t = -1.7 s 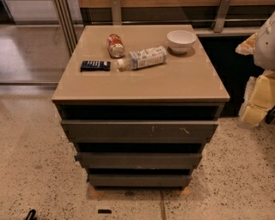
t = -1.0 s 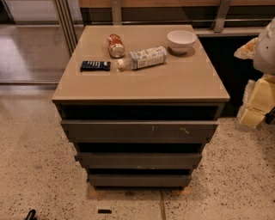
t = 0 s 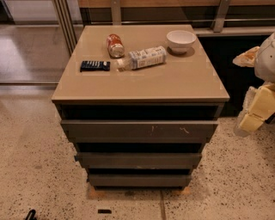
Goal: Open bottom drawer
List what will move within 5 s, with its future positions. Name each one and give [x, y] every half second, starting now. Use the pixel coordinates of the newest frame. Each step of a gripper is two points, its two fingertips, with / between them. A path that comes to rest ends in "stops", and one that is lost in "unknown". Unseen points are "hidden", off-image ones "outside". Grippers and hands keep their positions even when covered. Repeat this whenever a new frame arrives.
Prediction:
robot gripper with yellow fingers: [233, 62]/[238, 134] [230, 68]/[228, 140] [223, 96]/[214, 159] [214, 125]/[201, 173] [206, 136]/[196, 163] [202, 145]/[199, 152] [200, 158]/[199, 162] [198, 173]/[197, 177] [193, 186]/[192, 190] [189, 196]/[188, 199] [187, 199]/[186, 202]

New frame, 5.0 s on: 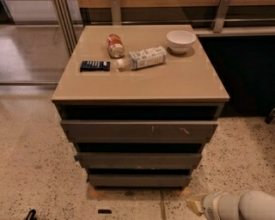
robot gripper with yellow fingers: [187, 199]/[186, 202] [180, 196]/[179, 199] [175, 194]/[173, 197] [171, 193]/[169, 195] [170, 189]/[168, 191] [171, 184]/[168, 185] [171, 182]/[168, 183] [170, 182]/[167, 183] [168, 180]/[165, 181] [169, 178]/[166, 179] [169, 177]/[166, 177]

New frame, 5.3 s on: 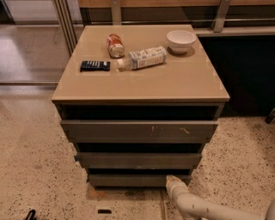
gray drawer: [140, 169] [140, 169] [140, 169] [140, 169] [140, 169] [140, 169] [139, 170] [139, 171] [139, 173] [139, 178] [139, 181]
robot gripper with yellow fingers: [170, 175]/[167, 176] [174, 171]/[171, 172] [174, 171]/[171, 171] [173, 171]/[170, 172] [173, 171]/[170, 172] [173, 173]/[170, 174] [173, 174]/[170, 174] [173, 175]/[170, 176] [173, 176]/[171, 177] [175, 180]/[173, 182] [175, 184]/[173, 186]

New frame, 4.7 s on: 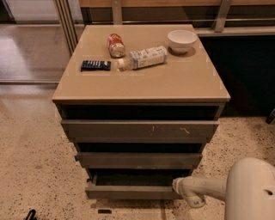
gray drawer: [139, 179] [139, 182] [138, 186] [138, 189] [138, 193] [138, 197] [138, 199] stops
robot gripper with yellow fingers: [176, 182]/[174, 183] [175, 185]/[173, 187] [174, 188]/[172, 190] [174, 192]/[173, 195] [176, 196]/[175, 199] [177, 198]/[176, 201] [178, 200]/[176, 203] [177, 200]/[176, 202] [180, 197]/[178, 199] [185, 197]/[180, 198] [187, 197]/[178, 198]

